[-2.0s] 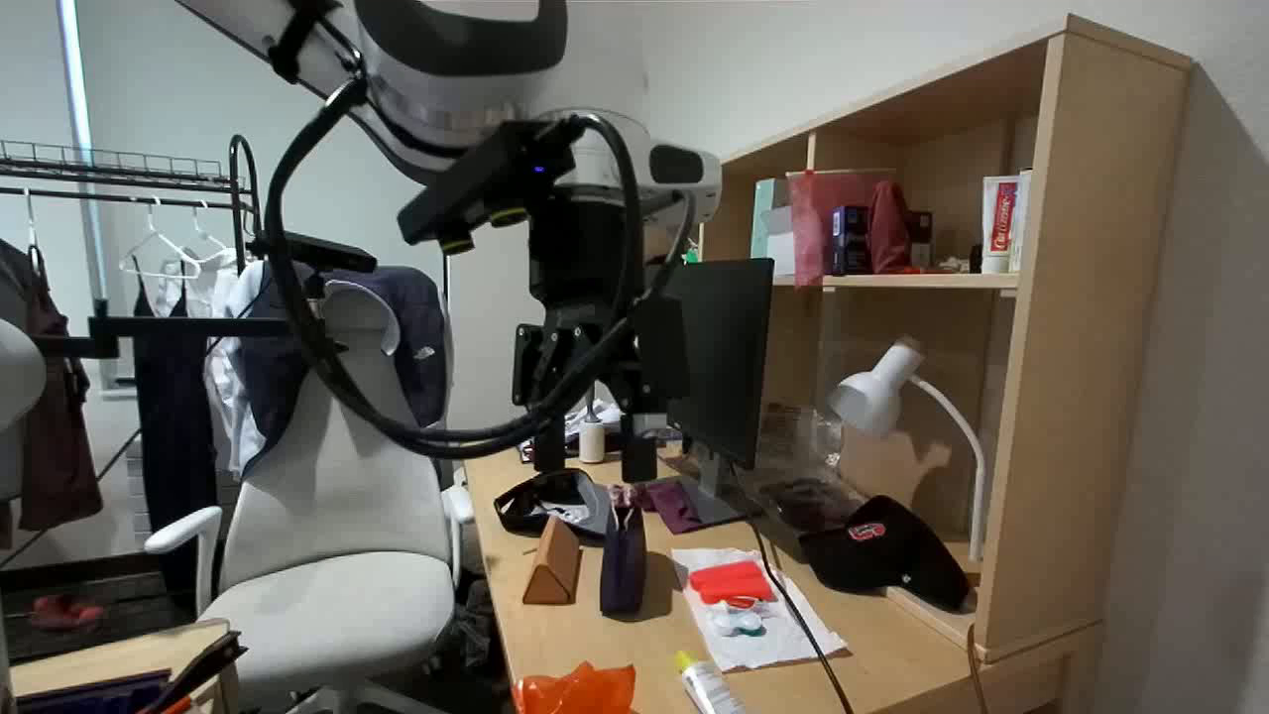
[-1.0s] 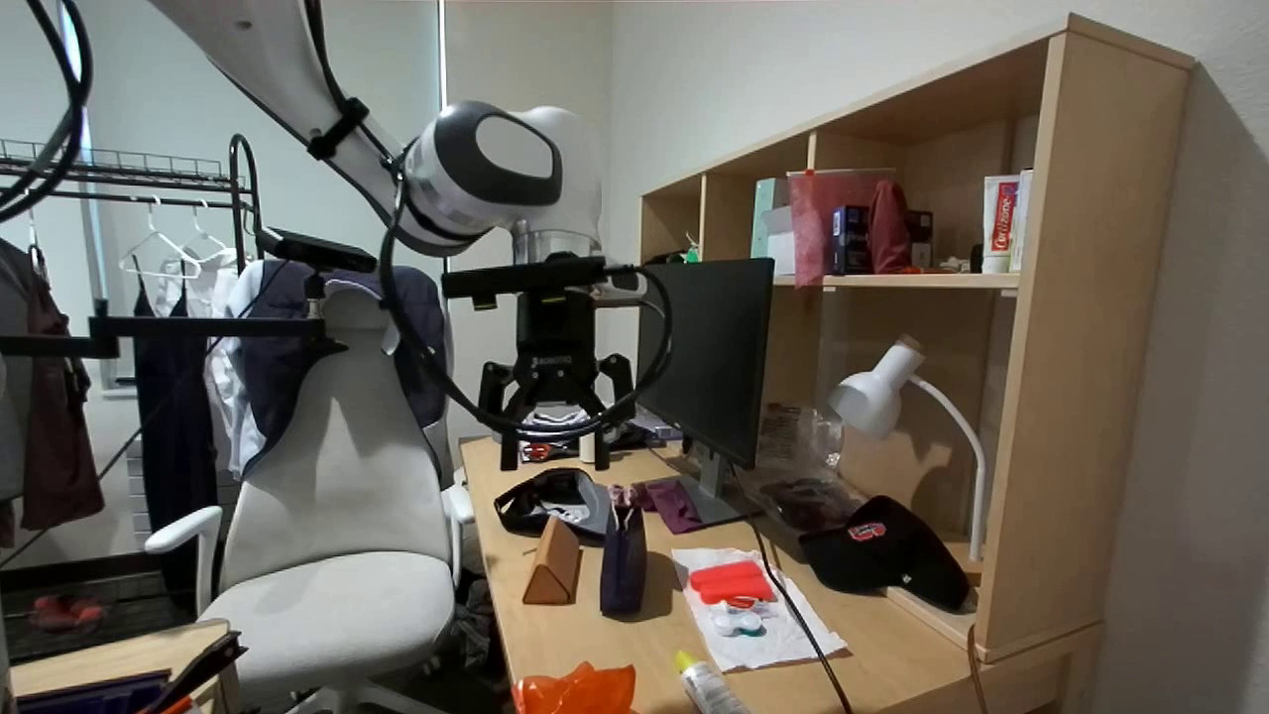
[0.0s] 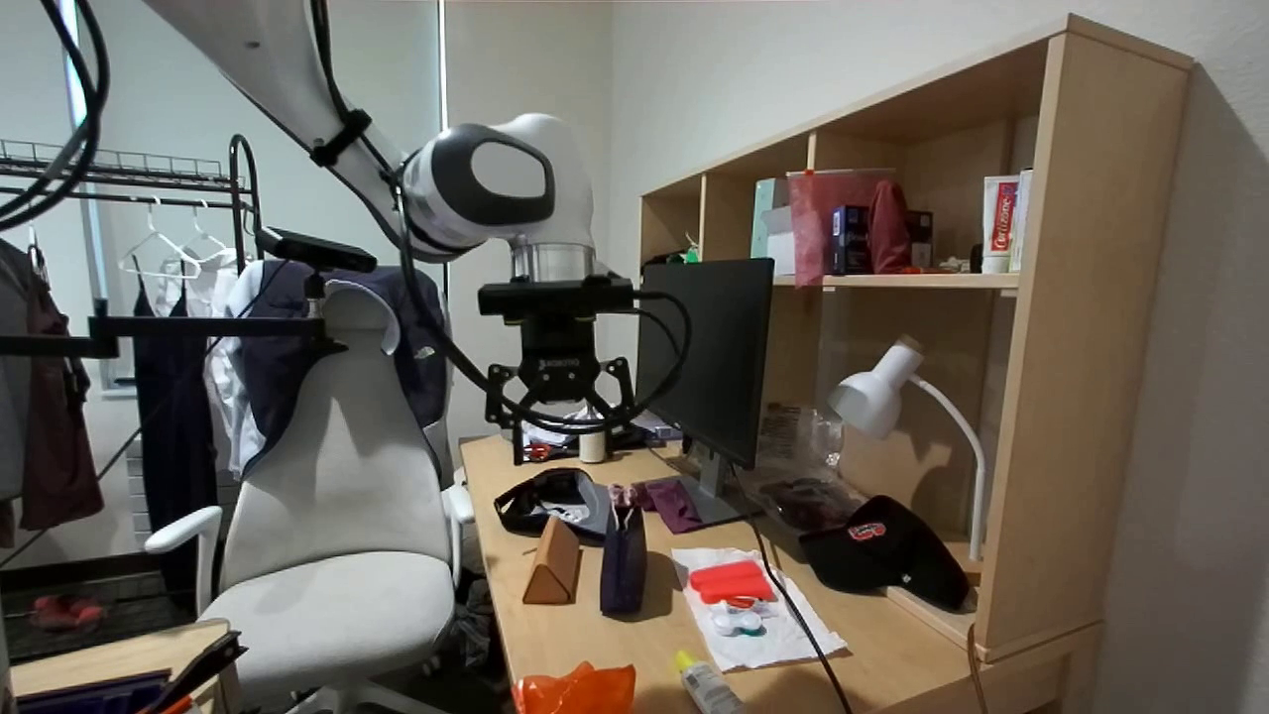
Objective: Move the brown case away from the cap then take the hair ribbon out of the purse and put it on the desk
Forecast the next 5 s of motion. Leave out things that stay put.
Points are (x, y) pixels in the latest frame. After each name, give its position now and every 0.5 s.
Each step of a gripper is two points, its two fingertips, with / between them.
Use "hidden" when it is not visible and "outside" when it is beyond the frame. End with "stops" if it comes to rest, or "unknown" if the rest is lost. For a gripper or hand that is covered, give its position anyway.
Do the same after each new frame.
gripper: (607, 459)/(525, 465) (594, 494)/(525, 505) (547, 497)/(489, 506) (545, 494)/(493, 504) (537, 516)/(478, 516) (533, 545)/(475, 541) (545, 560)/(489, 557) (551, 561)/(496, 555) (534, 554)/(480, 548) (518, 541)/(463, 539) (541, 519)/(485, 521)

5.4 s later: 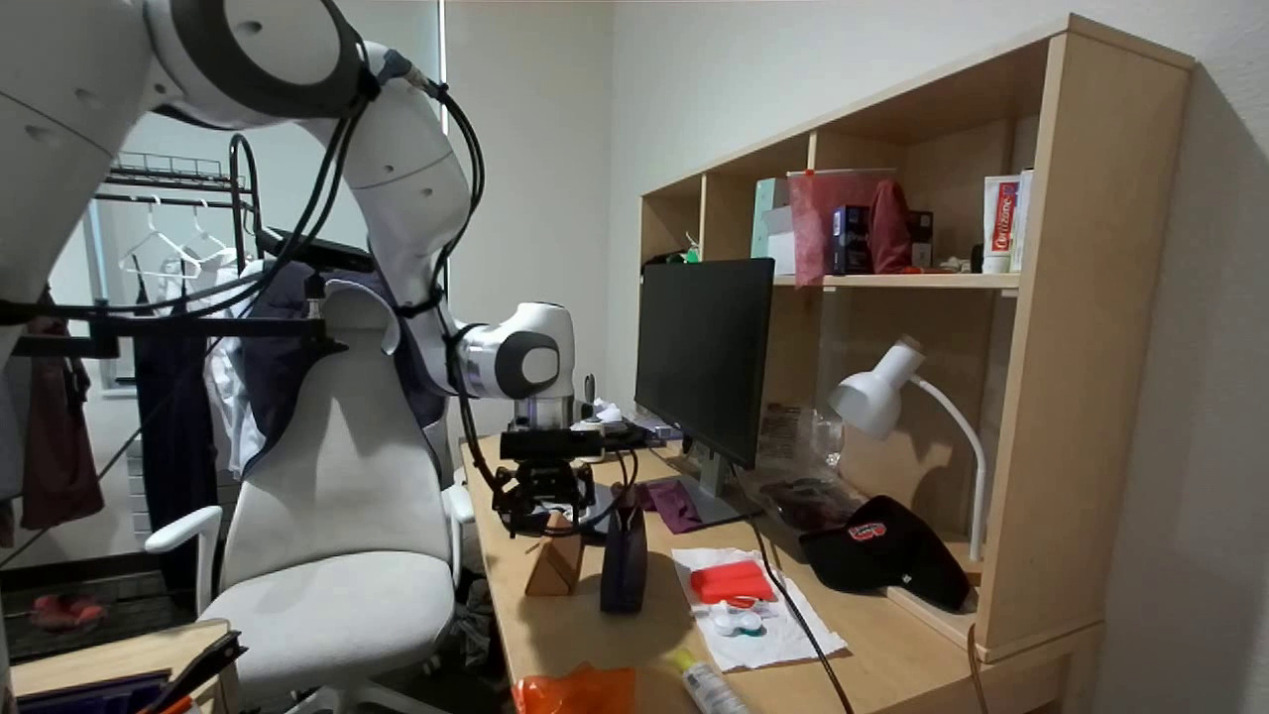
brown triangular case: (555, 555) (555, 555) (555, 555) (555, 554) (555, 550) (555, 525) (556, 487) (572, 440) (582, 432) (640, 425) (695, 433)
gripper: (572, 532)/(515, 535) (574, 564)/(518, 564) (577, 571)/(522, 572) (574, 577)/(527, 577) (571, 575)/(535, 576) (572, 552)/(535, 554) (576, 503)/(537, 507) (604, 451)/(562, 454) (610, 452)/(566, 455) (672, 448)/(626, 444) (738, 461)/(694, 450)

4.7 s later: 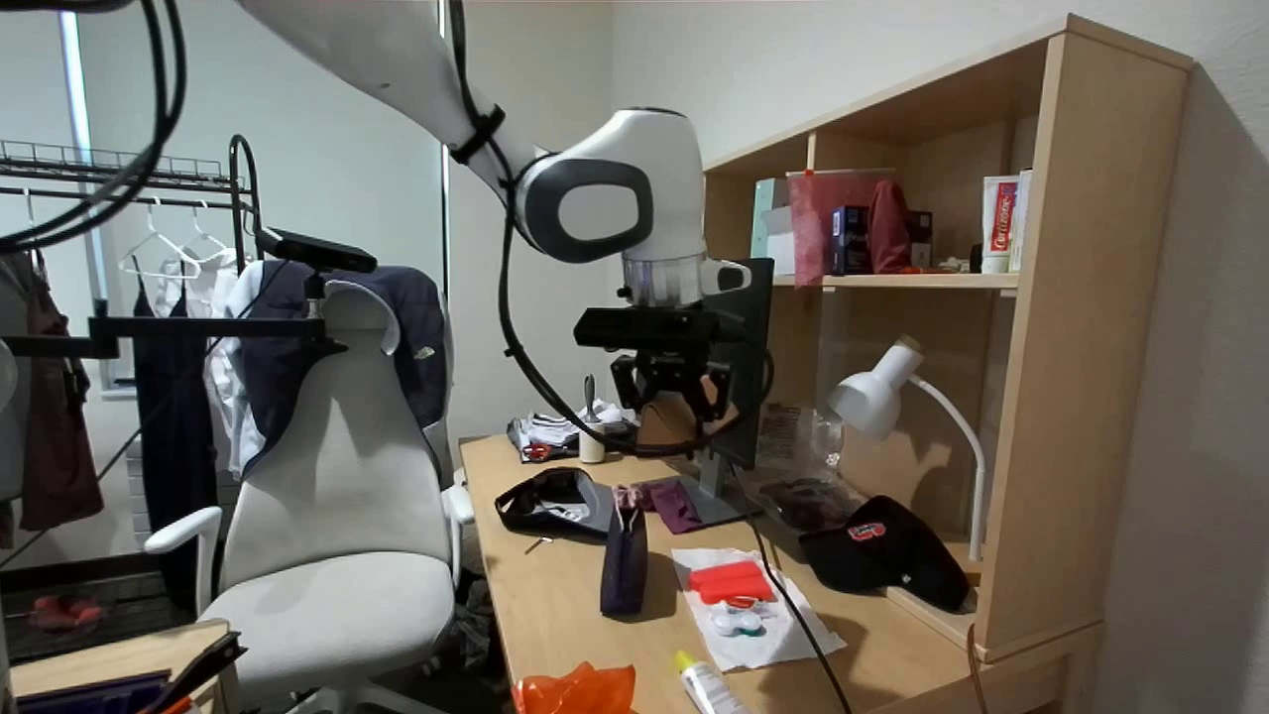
brown triangular case: (666, 420) (706, 439) (720, 451) (782, 505) (825, 552) (859, 591) (860, 604) (866, 622) (878, 623) (896, 618) (894, 629)
gripper: (702, 448)/(656, 441) (737, 460)/(694, 450) (750, 472)/(709, 459) (816, 528)/(777, 507) (858, 584)/(819, 557) (865, 631)/(827, 598) (864, 637)/(826, 604) (865, 669)/(828, 633) (885, 655)/(847, 621) (898, 657)/(859, 623) (890, 678)/(851, 642)

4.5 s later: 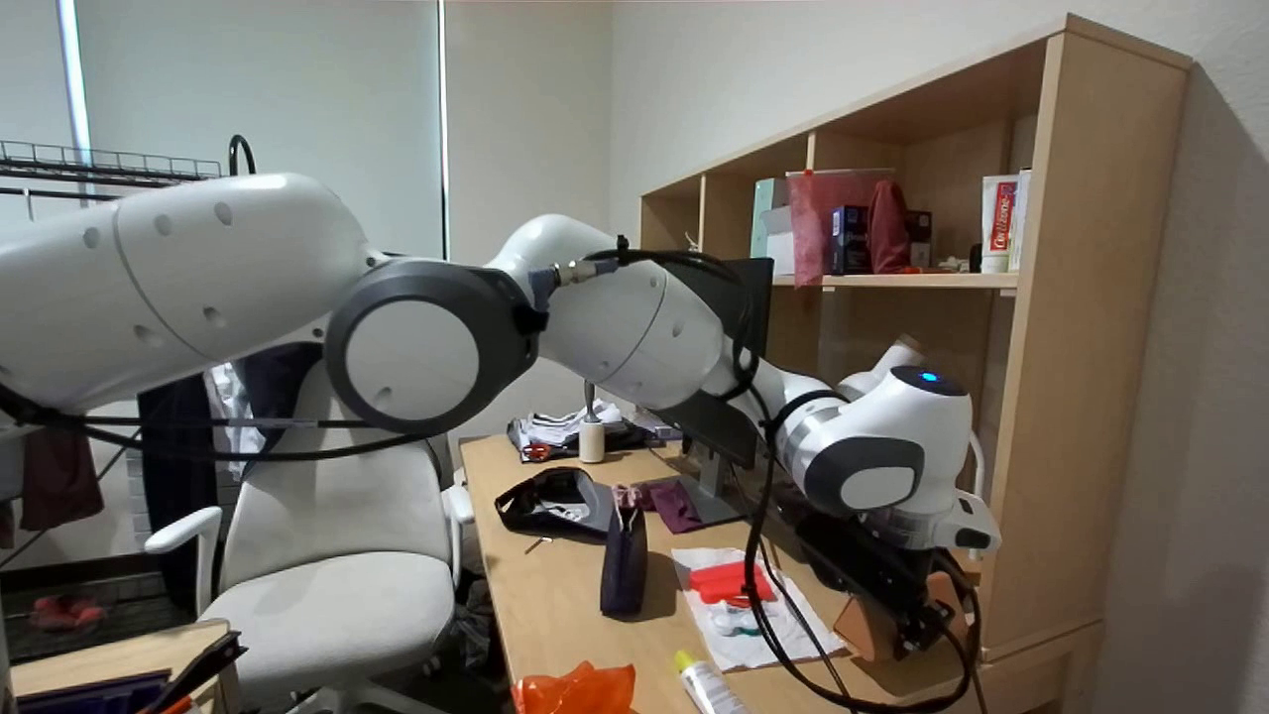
gripper: (899, 655)/(860, 621) (890, 677)/(851, 641) (912, 674)/(853, 621) (947, 651)/(881, 601) (933, 625)/(864, 579) (851, 580)/(787, 536) (787, 594)/(725, 545) (786, 598)/(723, 548) (814, 578)/(737, 551) (784, 585)/(707, 572) (776, 566)/(701, 559)

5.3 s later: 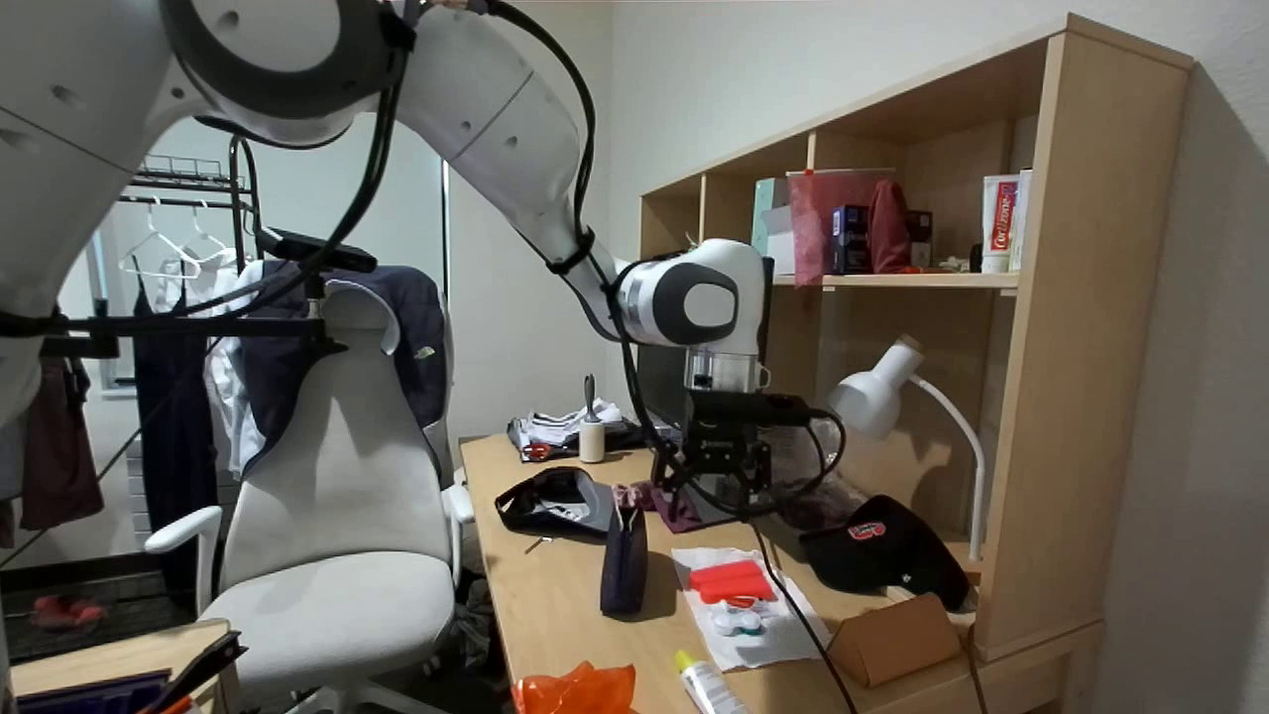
mauve satin hair scrunchie: (629, 504) (629, 504) (629, 504) (629, 504) (628, 505) (627, 507) (627, 506) (630, 496) (642, 493) (645, 510) (627, 554)
gripper: (741, 523)/(676, 522) (675, 491)/(621, 492) (663, 487)/(611, 488) (663, 496)/(610, 494) (656, 496)/(604, 494) (646, 502)/(606, 501) (634, 508)/(620, 507) (641, 495)/(636, 495) (657, 480)/(652, 481) (664, 500)/(658, 500) (629, 550)/(622, 550)

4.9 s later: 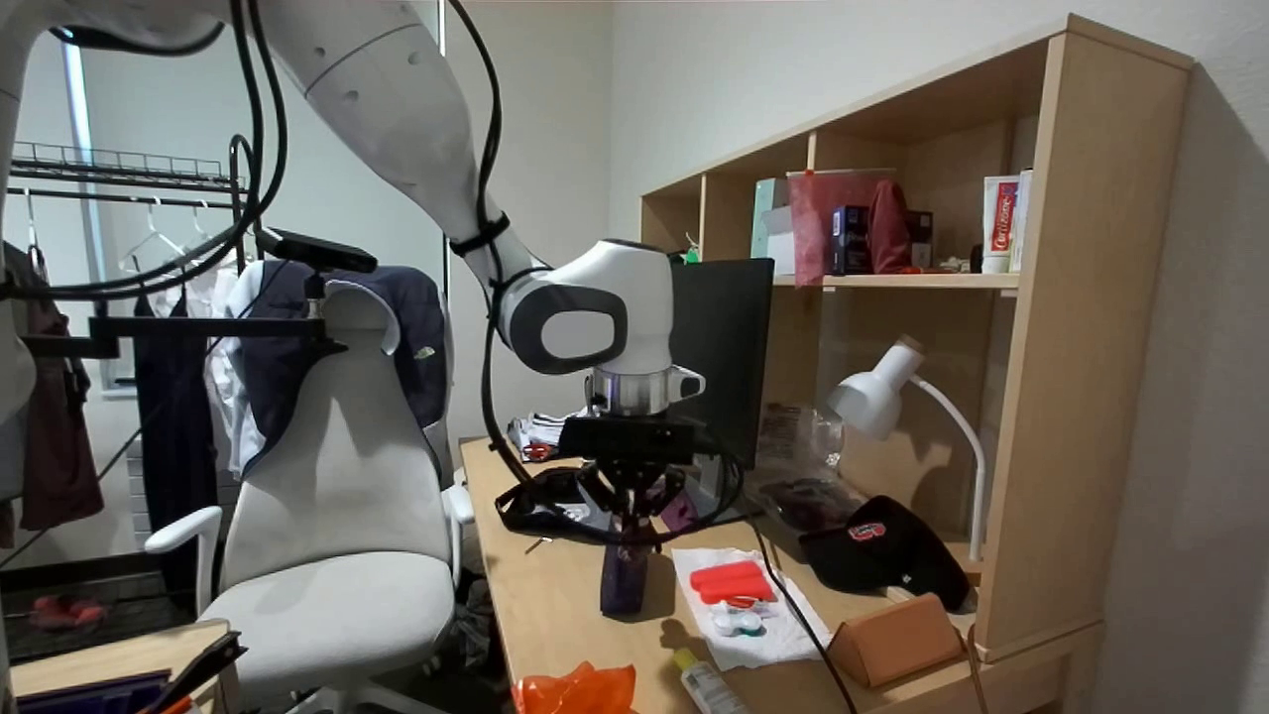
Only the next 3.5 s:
mauve satin hair scrunchie: (631, 547) (603, 595) (605, 621) (623, 626) (641, 631) stops
gripper: (634, 541)/(627, 540) (598, 593)/(591, 591) (599, 616)/(593, 614) (626, 618)/(597, 606) (656, 606)/(598, 583) (672, 561)/(609, 548) (680, 520)/(616, 509) (681, 498)/(617, 478)

